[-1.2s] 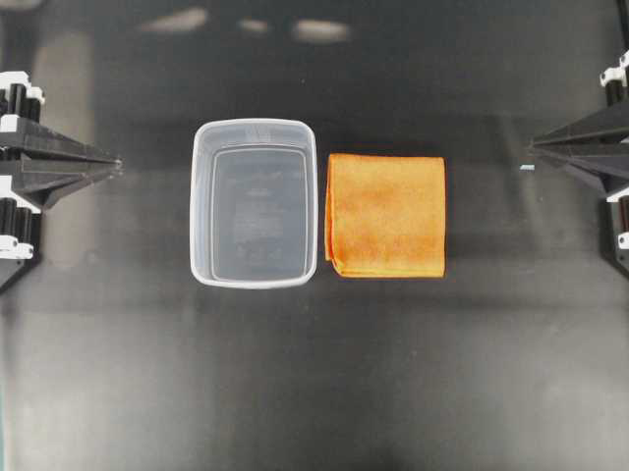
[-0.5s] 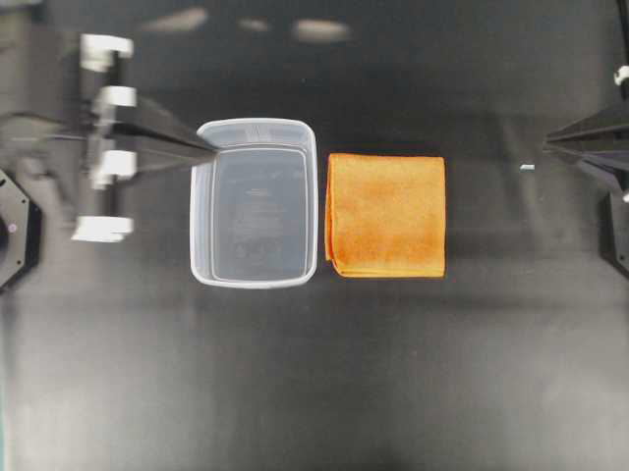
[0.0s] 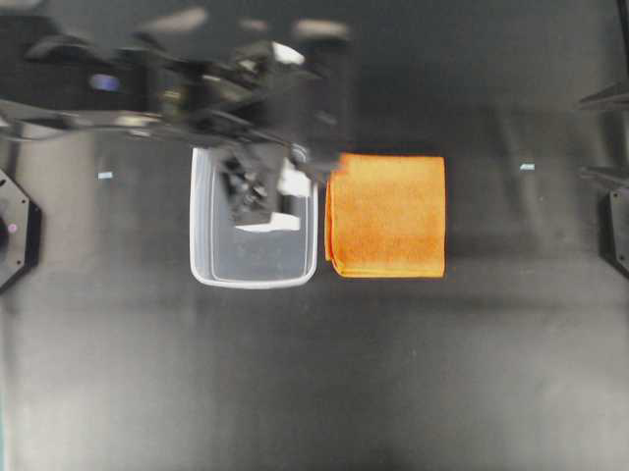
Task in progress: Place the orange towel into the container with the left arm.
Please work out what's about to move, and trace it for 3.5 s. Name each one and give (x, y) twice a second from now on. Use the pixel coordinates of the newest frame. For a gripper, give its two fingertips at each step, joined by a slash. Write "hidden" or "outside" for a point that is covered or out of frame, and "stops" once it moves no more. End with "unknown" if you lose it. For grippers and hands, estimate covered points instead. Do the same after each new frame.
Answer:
orange towel: (385, 216) (385, 216) (385, 216) (356, 211) (305, 203) (254, 195) (252, 200) (251, 203)
robot's left gripper: (323, 142)/(323, 175) (396, 157)/(390, 223) (388, 187)/(383, 246) (387, 224)/(386, 233) (366, 181)/(365, 193) (254, 173)/(253, 185) (250, 180)/(250, 191) (248, 157)/(243, 225)
robot's right gripper: (598, 174)/(591, 91) outside outside outside outside outside outside outside

